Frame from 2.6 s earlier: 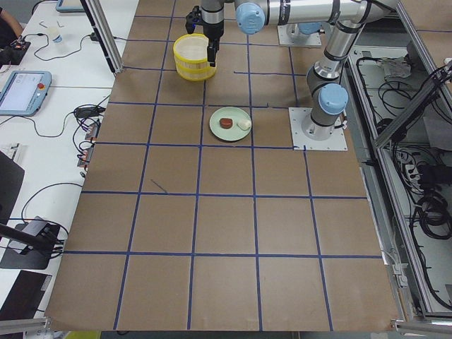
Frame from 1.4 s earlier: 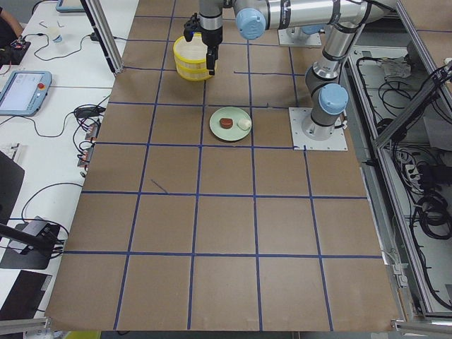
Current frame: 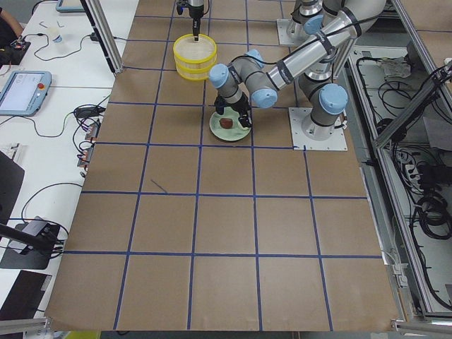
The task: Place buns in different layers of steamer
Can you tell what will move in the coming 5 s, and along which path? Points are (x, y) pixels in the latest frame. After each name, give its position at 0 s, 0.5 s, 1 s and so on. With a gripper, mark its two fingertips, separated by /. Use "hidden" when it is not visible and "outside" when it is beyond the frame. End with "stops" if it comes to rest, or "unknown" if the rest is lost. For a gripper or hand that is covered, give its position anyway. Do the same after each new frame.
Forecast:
yellow steamer layer: (195, 52) (194, 47) (194, 42) (193, 21) (195, 10) (197, 4) stops
white bun: (244, 124) (244, 124) (244, 124) (244, 124) (243, 124) (243, 123) (237, 114) (219, 86) (203, 64) (198, 58) (198, 60)
robot's left gripper: (250, 128)/(249, 113) (245, 132)/(244, 117) (245, 129)/(243, 117) (246, 127)/(243, 117) (246, 126)/(244, 119) (245, 123)/(244, 122) (239, 118)/(239, 118) (221, 92)/(221, 92) (202, 60)/(202, 59) (194, 54)/(194, 53) (196, 56)/(195, 47)
robot's right gripper: (198, 43)/(199, 37) (198, 40)/(198, 39) (197, 32)/(197, 31) (198, 9)/(198, 8) outside outside stops

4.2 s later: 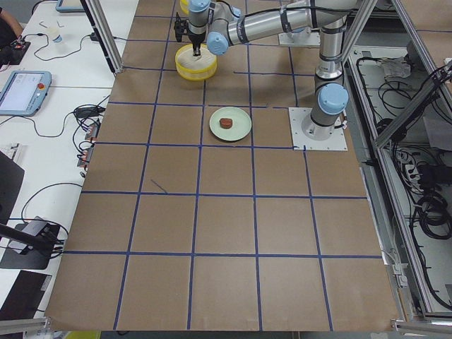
yellow steamer layer: (200, 0) (198, 1) (197, 1) (196, 11) (194, 28) (193, 44) (193, 49) stops
brown bun: (226, 123) (226, 123) (226, 123) (226, 123) (226, 123) (226, 123) (226, 123) (226, 123) (226, 123) (226, 122) (218, 104)
robot's left gripper: (196, 56)/(196, 56) (196, 53)/(196, 52) (193, 60)/(192, 47) (184, 88)/(184, 71) (213, 111)/(211, 95) (231, 120)/(230, 104) (225, 128)/(225, 113) (223, 132)/(223, 117) (224, 130)/(223, 116) (227, 128)/(226, 119) (222, 122)/(222, 119)
robot's right gripper: outside outside outside (198, 1)/(199, 0) (200, 23)/(201, 22) (201, 35)/(202, 34) (201, 38)/(202, 37) stops

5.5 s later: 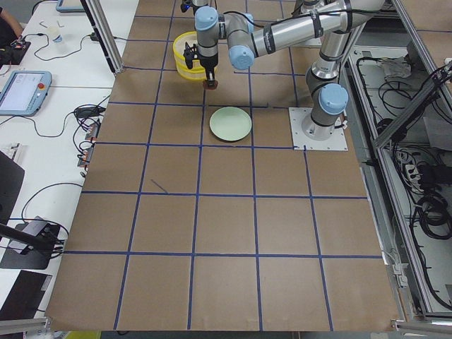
brown bun: (210, 84) (204, 74) (201, 68) (201, 72) (201, 68) (199, 57) (195, 42) (192, 46) (190, 51) stops
robot's left gripper: (211, 88)/(211, 85) (201, 63)/(201, 60) (202, 77)/(201, 74) (201, 78)/(201, 75) (202, 74)/(202, 71) (198, 55)/(198, 52) (195, 46)/(195, 43) (190, 42)/(190, 39) (191, 47)/(188, 32) (191, 54)/(190, 37) (203, 69)/(204, 55)
robot's right gripper: (202, 39)/(203, 39) (202, 40)/(203, 38) (202, 41)/(204, 37) (198, 33)/(201, 28) outside outside outside outside stops

